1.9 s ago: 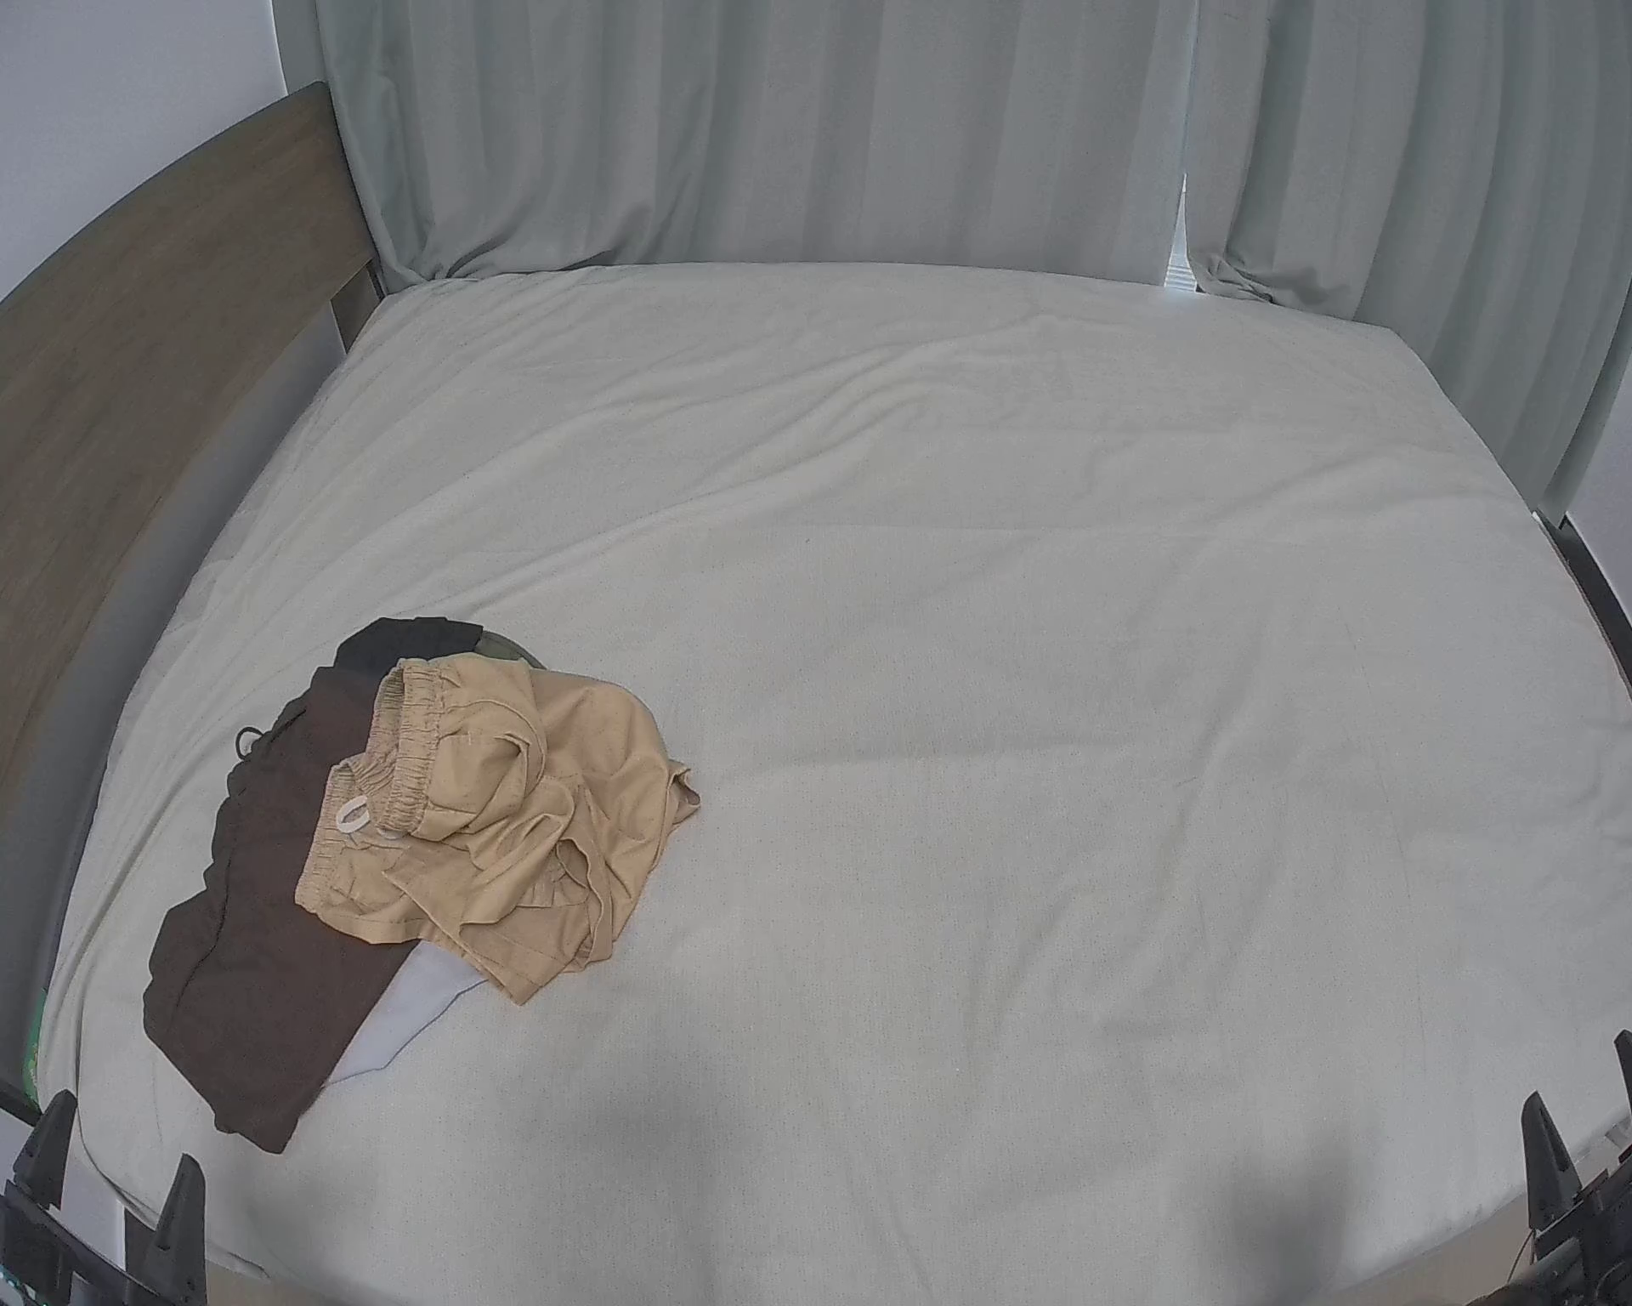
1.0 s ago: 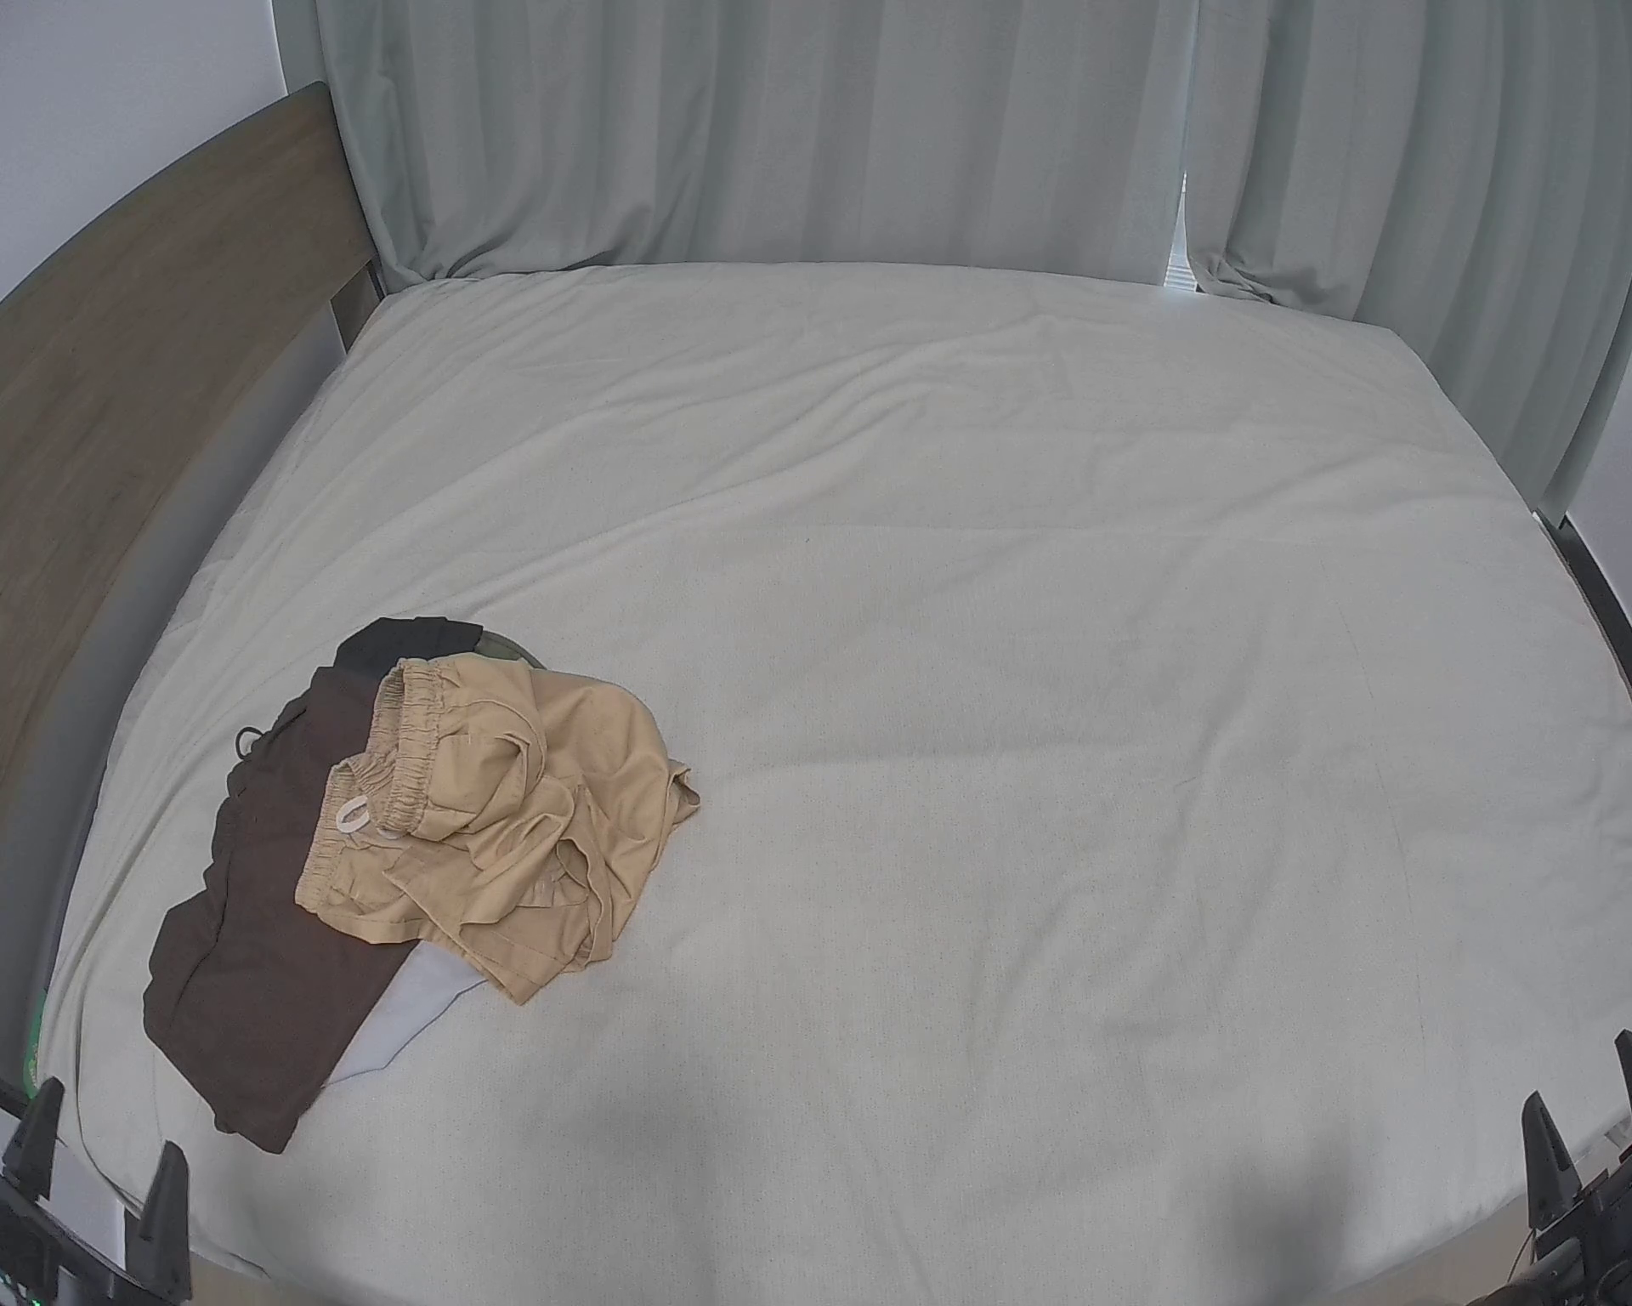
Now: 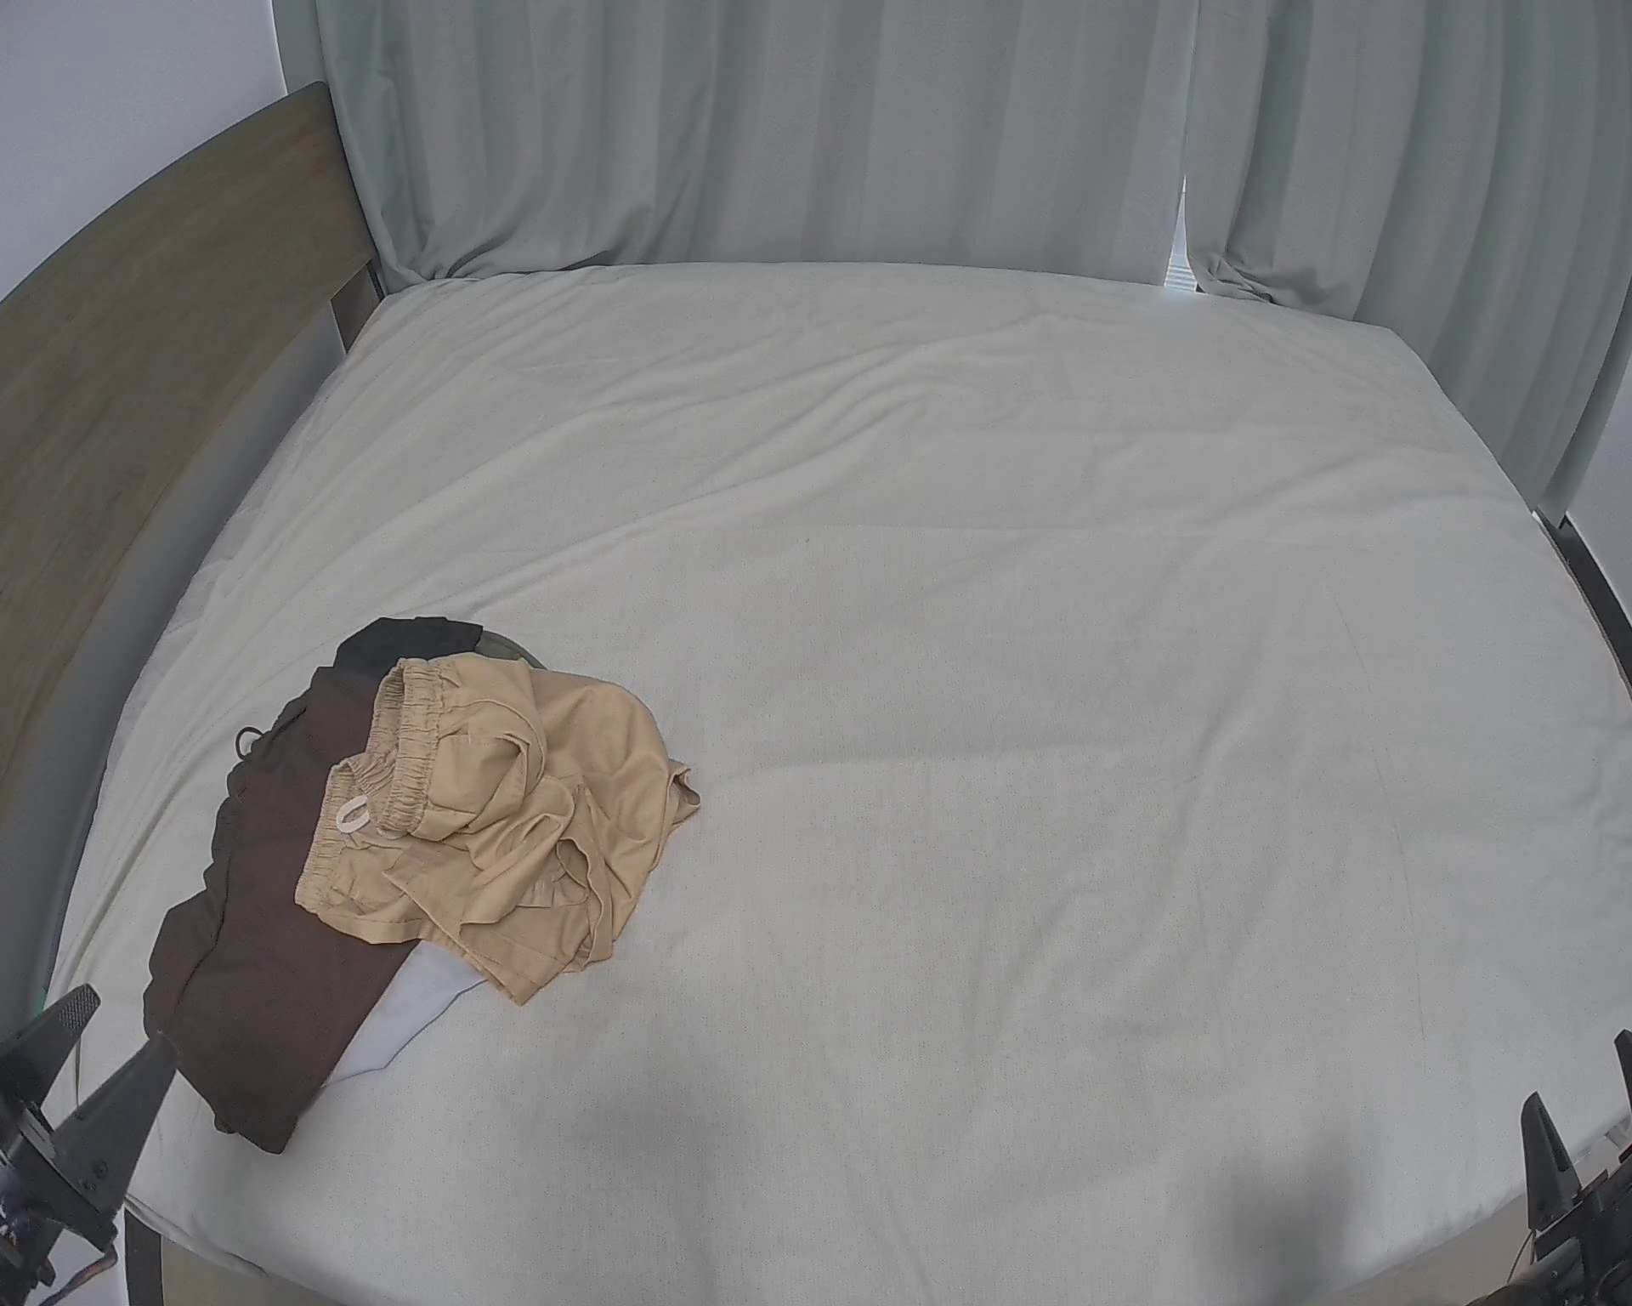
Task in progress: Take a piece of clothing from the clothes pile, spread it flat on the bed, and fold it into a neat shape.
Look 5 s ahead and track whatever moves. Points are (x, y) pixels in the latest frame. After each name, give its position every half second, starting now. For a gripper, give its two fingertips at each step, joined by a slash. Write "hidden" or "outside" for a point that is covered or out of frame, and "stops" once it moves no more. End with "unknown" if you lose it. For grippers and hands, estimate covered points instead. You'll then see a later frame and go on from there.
robot's left gripper: (91, 990)/(161, 1042) (122, 882)/(191, 903) (186, 822)/(248, 812) (223, 746)/(291, 712) (278, 743)/(348, 701) (317, 718)/(390, 678) (351, 707)/(423, 667) (392, 711)/(463, 673) (426, 720)/(497, 684) (439, 732)/(511, 697) (478, 723)/(482, 721)

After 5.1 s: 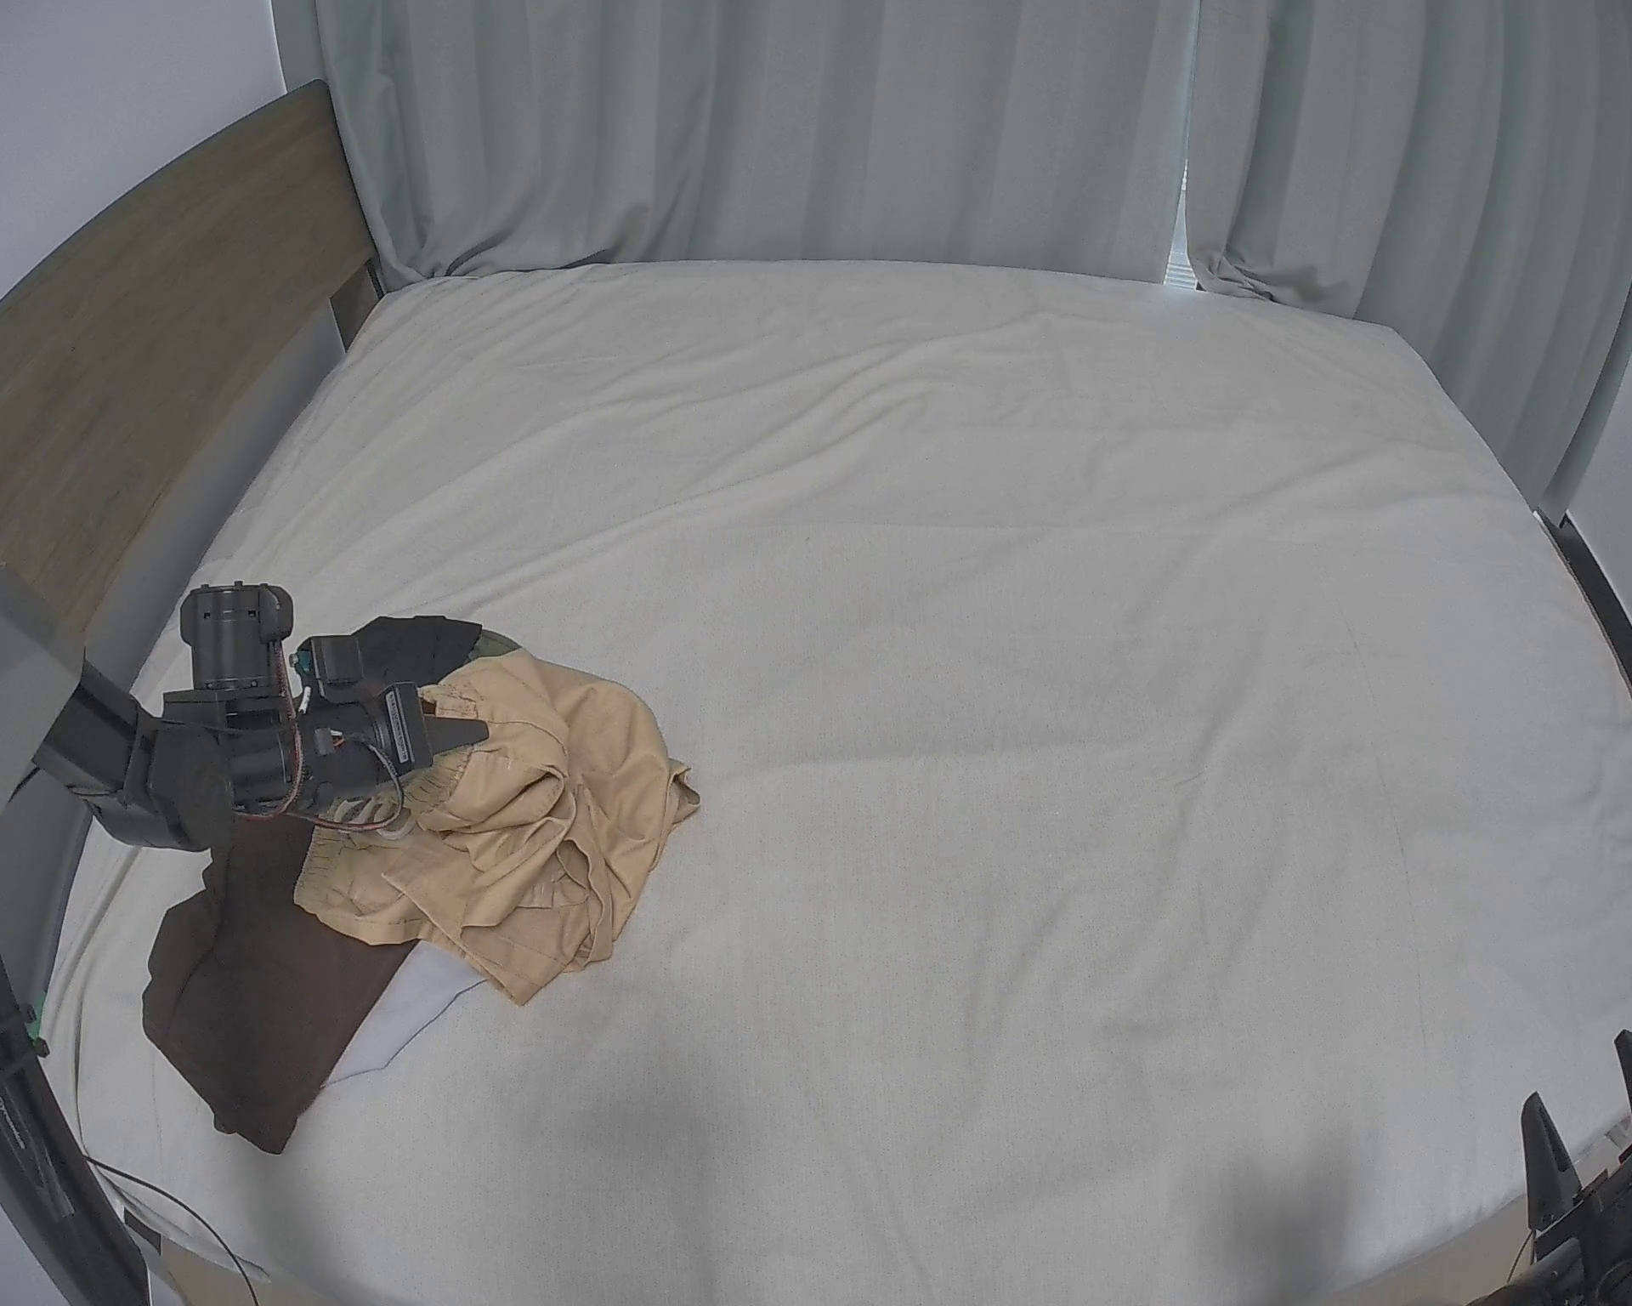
tan drawstring shorts: (507, 819) (507, 811) (507, 809) (512, 818) (520, 827) (548, 832) (602, 835) (679, 849) (757, 868) (847, 895) (1044, 884)
robot's left gripper: (478, 729)/(481, 727) (445, 722)/(449, 720) (418, 715)/(422, 712) (419, 718)/(422, 716) (437, 665)/(440, 660) (507, 626)/(511, 620) (625, 610)/(629, 603) (711, 564)/(715, 555) (893, 576)/(899, 568) (1079, 641)/(1086, 634) (1253, 574)/(1260, 564)

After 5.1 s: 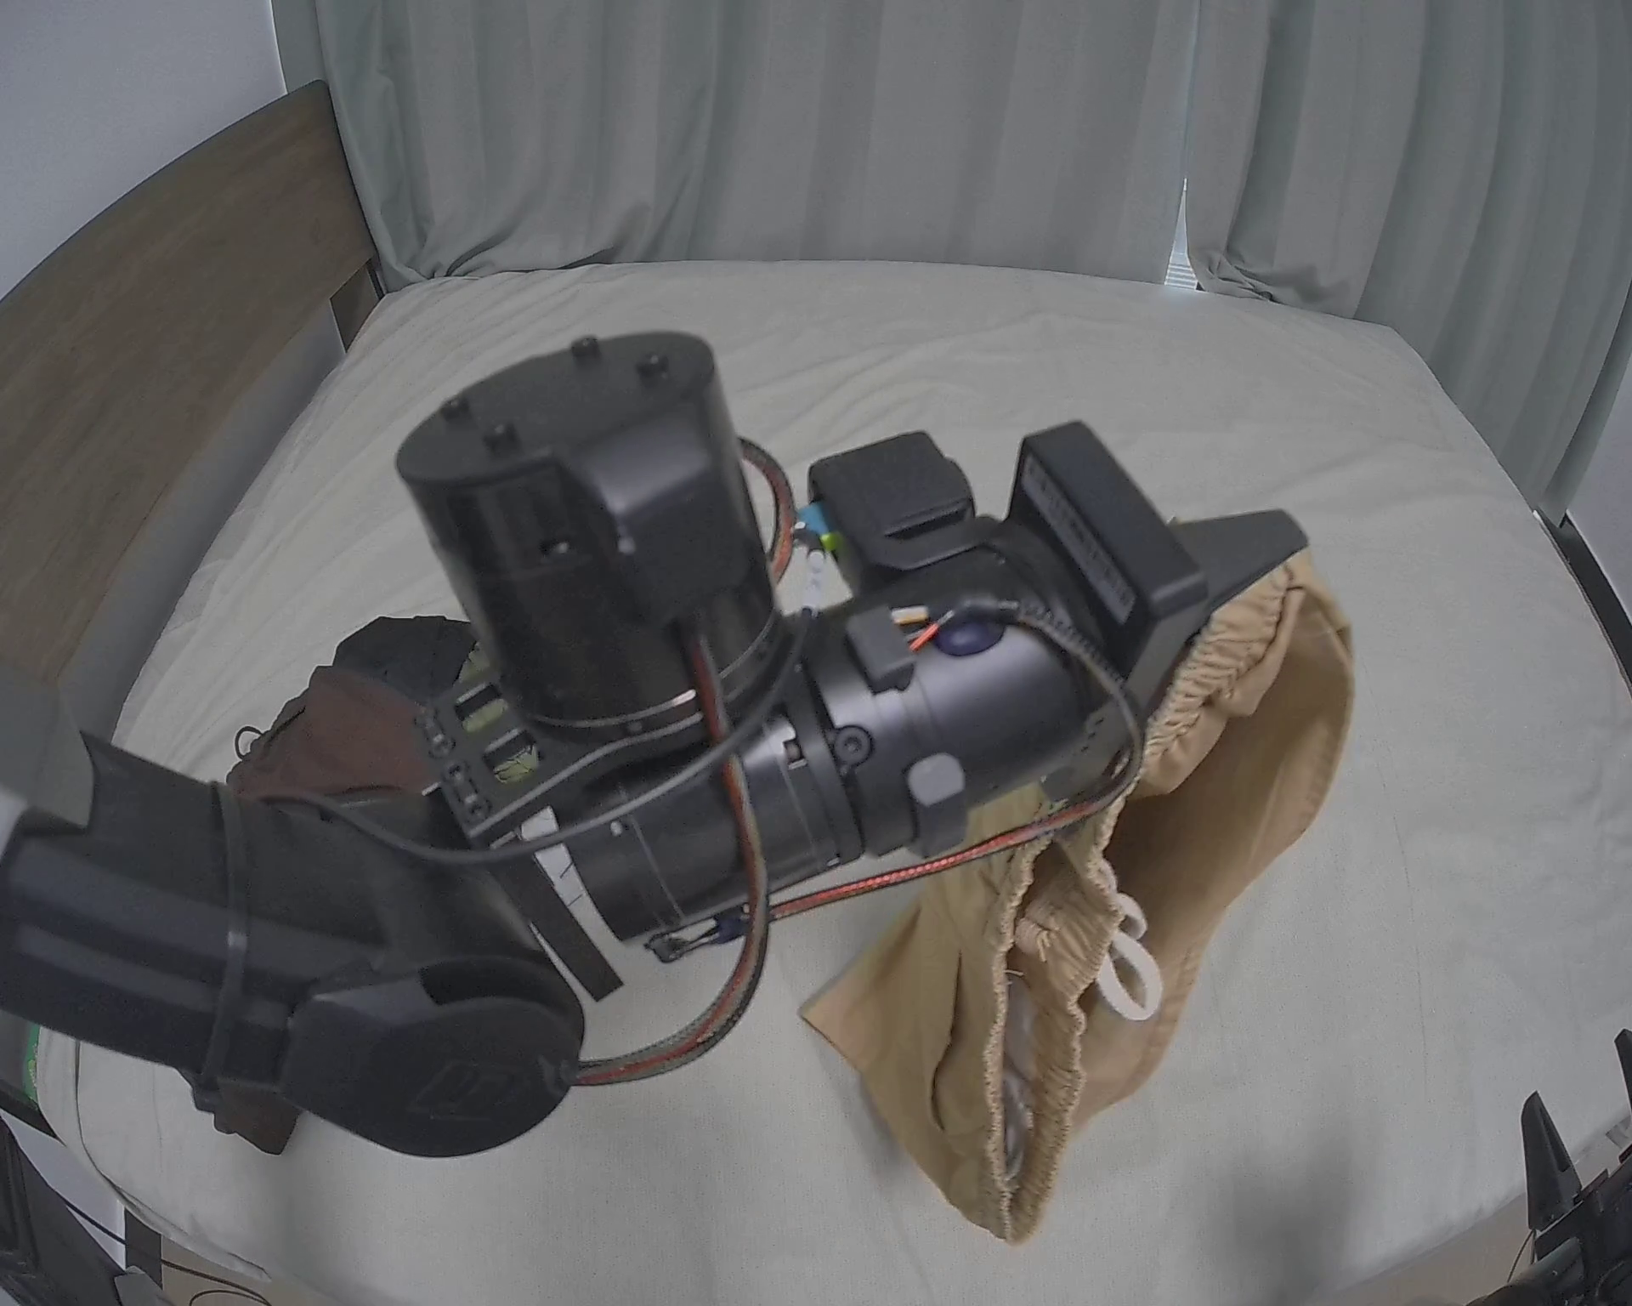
tan drawstring shorts: (1089, 880) (1176, 781) (969, 862) (931, 908) (921, 913) (908, 921) stops
robot's left gripper: (1289, 536)/(1295, 525) (1246, 300)/(1249, 283) (1016, 507)/(1018, 496) (883, 702)/(886, 696) (767, 743)/(770, 737) (684, 775)/(688, 772) (671, 808)/(675, 806) (665, 812)/(669, 810) (664, 812)/(669, 809) (662, 802)/(666, 800) (661, 795)/(666, 793)
robot's right gripper: (1539, 1088)/(1624, 1030) (1539, 1088)/(1624, 1030) (1539, 1088)/(1624, 1030) (1539, 1088)/(1624, 1030) (1539, 1088)/(1624, 1030) (1539, 1089)/(1624, 1029) (1538, 1089)/(1624, 1029) (1558, 1072)/outside (1595, 1024)/outside (1527, 1014)/(1565, 953) (1446, 988)/(1458, 917)

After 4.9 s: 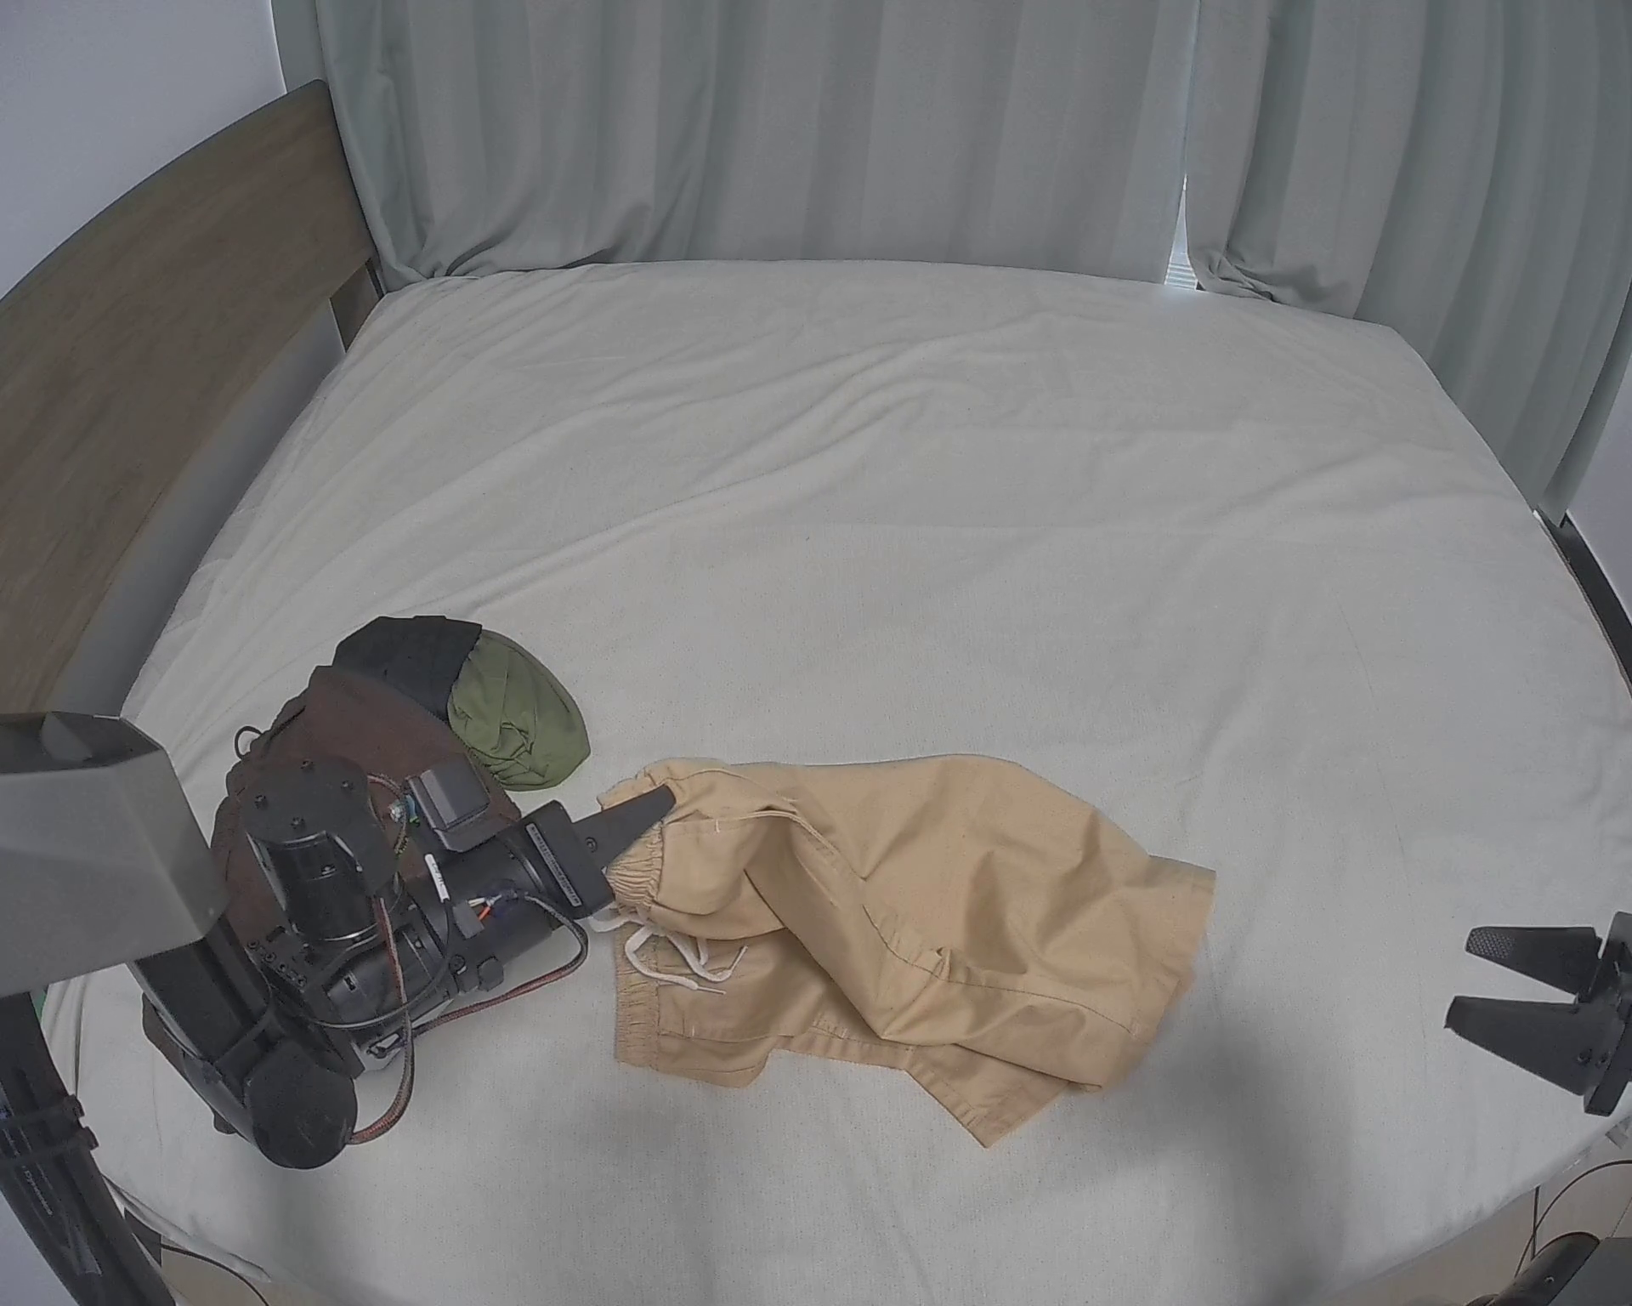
robot's left gripper: (661, 796)/(666, 794) (649, 775)/(653, 773) (624, 758)/(628, 755) (600, 749)/(604, 747) stops
robot's right gripper: (1462, 994)/(1482, 927) (1386, 929)/(1391, 878) (1292, 911)/(1315, 892) (1225, 947)/(1262, 940) (1180, 965)/(1222, 960) (1146, 985)/(1189, 981) (1128, 1020)/(1175, 1024) (1106, 1026)/(1155, 1032) (1070, 1036)/(1121, 1042) (1083, 998)/(1126, 1007) (1069, 977)/(1118, 989)

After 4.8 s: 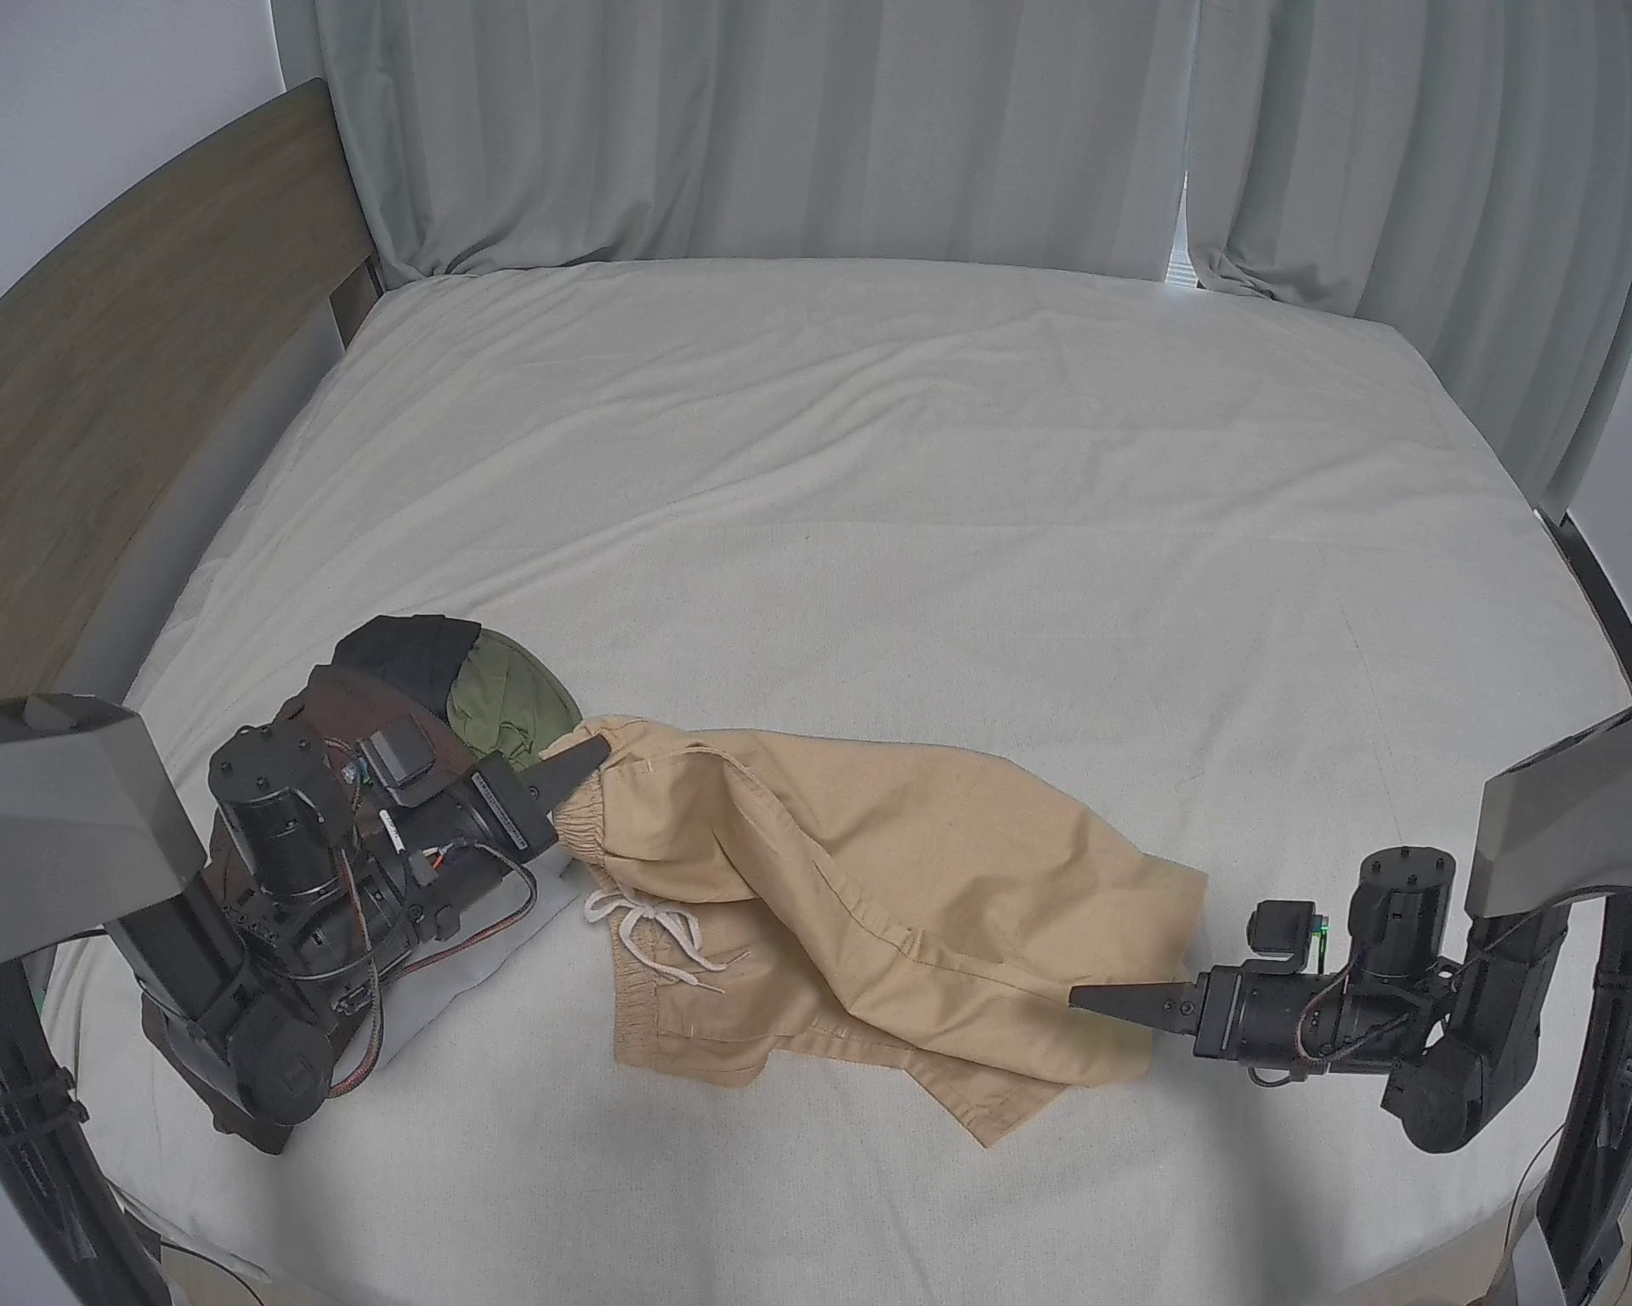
tan drawstring shorts: (880, 908) (877, 906) (877, 904) (877, 903) (877, 905) (877, 904) (877, 903) (876, 897) (869, 891) (863, 884) (868, 874)
robot's left gripper: (597, 745)/(601, 742) (596, 742)/(600, 740) (598, 744)/(601, 741) (598, 744)/(601, 741) (597, 744)/(601, 741) (596, 742)/(600, 739) (598, 740)/(602, 737) (607, 741)/(611, 739) (567, 719)/(571, 718) (513, 705)/(517, 705) (510, 701)/(513, 701)
robot's right gripper: (1077, 989)/(1121, 999) (1067, 966)/(1115, 978) (1104, 921)/(1147, 931) (1109, 931)/(1154, 944) (1062, 977)/(1112, 988) (1047, 1001)/(1087, 1007) (1076, 987)/(1078, 987) (1114, 907)/(1116, 907) (1139, 845)/(1141, 846) (1175, 771)/(1176, 772) (1205, 722)/(1206, 723)

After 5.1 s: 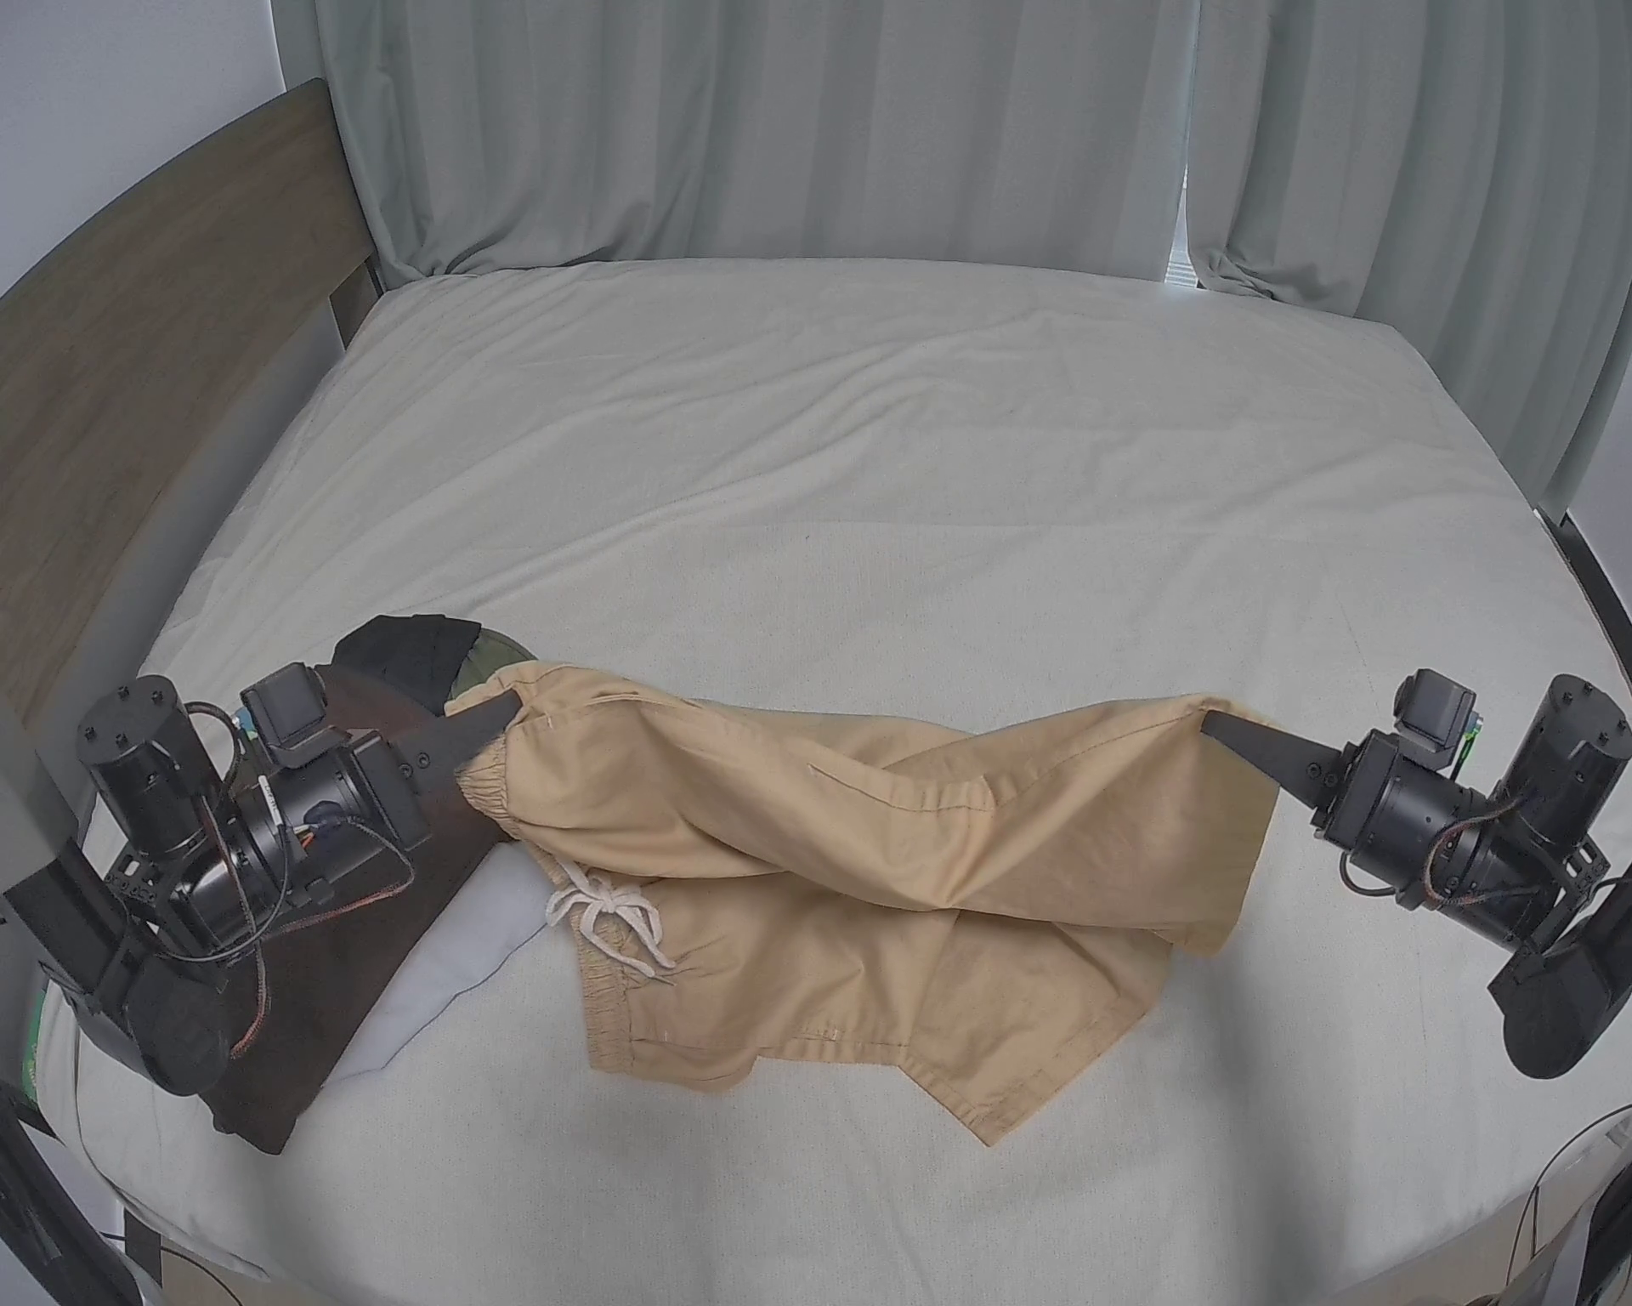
tan drawstring shorts: (870, 872) (873, 858) (877, 843) (880, 831) (881, 828) (876, 820) (870, 806) (859, 807) stops
robot's left gripper: (507, 699)/(511, 698) (483, 675)/(486, 675) (472, 665)/(475, 664) (466, 659)/(469, 659) (462, 656)/(465, 655) (463, 647)/(466, 646) (477, 611)/(480, 610) (497, 602)/(500, 601) (520, 605)/(524, 604) (545, 599)/(549, 598) (560, 590)/(563, 589)
robot's right gripper: (1212, 714)/(1213, 715) (1240, 689)/(1241, 691) (1262, 672)/(1263, 674) (1277, 658)/(1278, 660) (1282, 653)/(1282, 655) (1267, 631)/(1268, 633) (1236, 585)/(1236, 587) (1199, 580)/(1201, 582) (1187, 575)/(1188, 577) (1169, 573)/(1170, 575) (1162, 570)/(1163, 571)

